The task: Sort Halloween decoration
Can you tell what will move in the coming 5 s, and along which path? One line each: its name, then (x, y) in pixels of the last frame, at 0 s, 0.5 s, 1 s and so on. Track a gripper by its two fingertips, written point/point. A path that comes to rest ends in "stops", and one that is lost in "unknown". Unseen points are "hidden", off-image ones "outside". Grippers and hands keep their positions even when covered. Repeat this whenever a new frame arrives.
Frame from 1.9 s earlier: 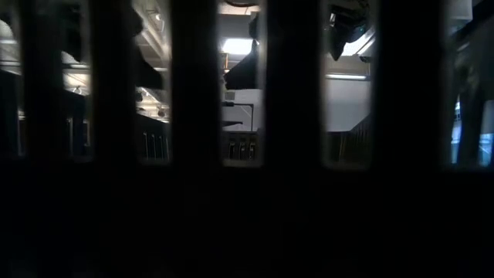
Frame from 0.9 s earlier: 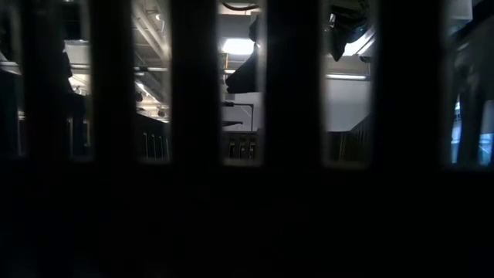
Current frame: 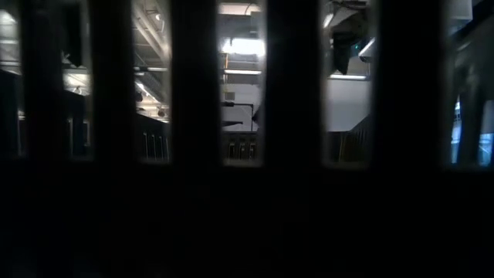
left gripper: (68, 56)/(79, 65) (161, 59)/(161, 67) (167, 56)/(166, 66) (167, 56)/(166, 66) (167, 56)/(166, 66) (167, 56)/(166, 66) (166, 56)/(166, 66) (165, 56)/(165, 66) (158, 68)/(161, 74) (150, 80)/(156, 83) (146, 88)/(154, 89)
right gripper: (252, 117)/(258, 125) (261, 151)/(270, 155) (259, 170)/(270, 173) (259, 165)/(264, 168) (252, 126)/(256, 129) (272, 102)/(277, 109) (296, 107)/(302, 113) (318, 118)/(326, 121) (355, 116)/(363, 119) (391, 113)/(400, 117) (414, 114)/(424, 117)

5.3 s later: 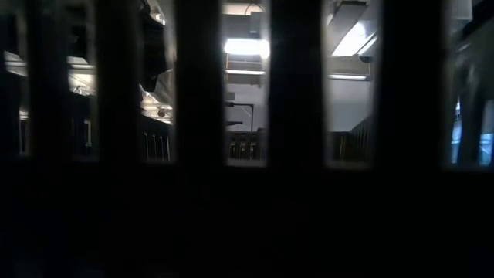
left gripper: (146, 89)/(154, 90) (147, 90)/(154, 90) (145, 90)/(153, 90) (144, 91)/(151, 91) (142, 91)/(150, 91) (140, 92)/(148, 91) (140, 92)/(148, 91) (140, 93)/(147, 93) (139, 95)/(146, 94) stops
right gripper: (417, 116)/(426, 120) (417, 116)/(426, 120) (417, 116)/(426, 120) (419, 113)/(428, 117) (422, 111)/(429, 115) (425, 108)/(431, 112) (384, 86)/(390, 93) (303, 90)/(309, 96) (305, 106)/(312, 112) (310, 122)/(318, 127) (326, 131)/(335, 134)

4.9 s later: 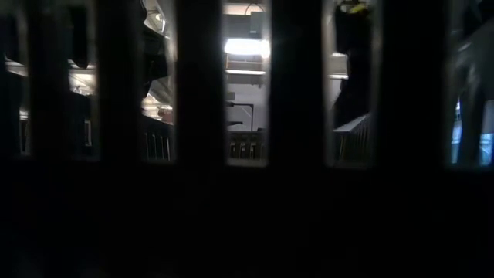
black slotted basket: (248, 146) (248, 146) (248, 146) (232, 147) stops
right gripper: (324, 130)/(333, 133) (336, 137)/(343, 141) (349, 139)/(356, 143) (357, 144)/(365, 148) (347, 141)/(354, 144) (326, 134)/(333, 137) (277, 109)/(285, 114) (258, 103)/(265, 111) (324, 127)/(332, 131) (378, 127)/(387, 131) (382, 127)/(391, 131)

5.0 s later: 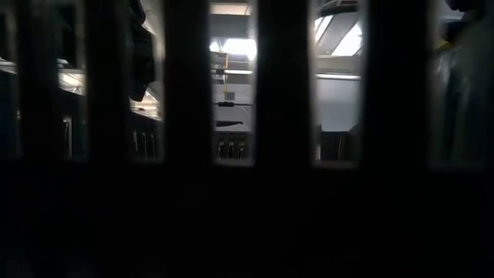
right gripper: (382, 127)/(391, 131) (378, 111)/(387, 116) (292, 100)/(300, 106) (271, 100)/(279, 107) (269, 122)/(277, 129) (263, 157)/(273, 162) (258, 164)/(266, 168) (252, 147)/(257, 151) (243, 121)/(247, 129) (249, 122)/(253, 131) (259, 139)/(266, 146)

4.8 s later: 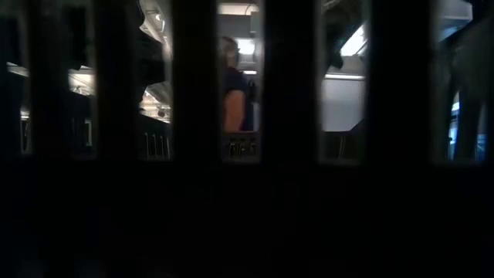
black slotted basket: (242, 144) (234, 145) (219, 144) stops
left gripper: (130, 103)/(138, 104) (131, 102)/(139, 103) (132, 101)/(140, 101) (130, 102)/(137, 103) (130, 102)/(137, 103) (130, 102)/(137, 103) (129, 103)/(137, 106) (121, 87)/(129, 89) (108, 90)/(117, 93) (109, 93)/(118, 96) (112, 93)/(121, 95)
right gripper: (259, 127)/(266, 135) (259, 158)/(267, 162) (255, 156)/(261, 161) (244, 110)/(249, 116) (239, 94)/(245, 105) (255, 127)/(262, 135) (259, 154)/(268, 160) (259, 170)/(269, 174) (260, 168)/(264, 172) (254, 148)/(258, 152) (238, 112)/(241, 117)

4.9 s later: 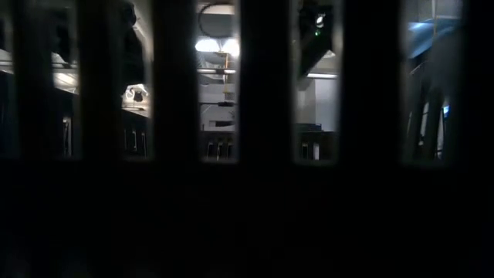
black toy spider: (239, 116) (225, 104) (222, 102) (221, 101) (221, 100) (221, 100) (219, 98) (212, 89) stops
left gripper: (110, 93)/(119, 96) (119, 93)/(127, 94) (127, 100)/(139, 100) (128, 100)/(140, 100) (130, 99)/(140, 100) (132, 98)/(140, 100) (132, 98)/(140, 100) (140, 99)/(145, 101) (166, 93)/(169, 98) (193, 88)/(192, 95) (215, 83)/(211, 93)
right gripper: (241, 114)/(244, 119) (228, 103)/(231, 108) (225, 101)/(228, 107) (224, 101)/(226, 106) (223, 100)/(225, 106) (223, 100)/(225, 106) (221, 98)/(224, 104) (215, 90)/(217, 95) stops

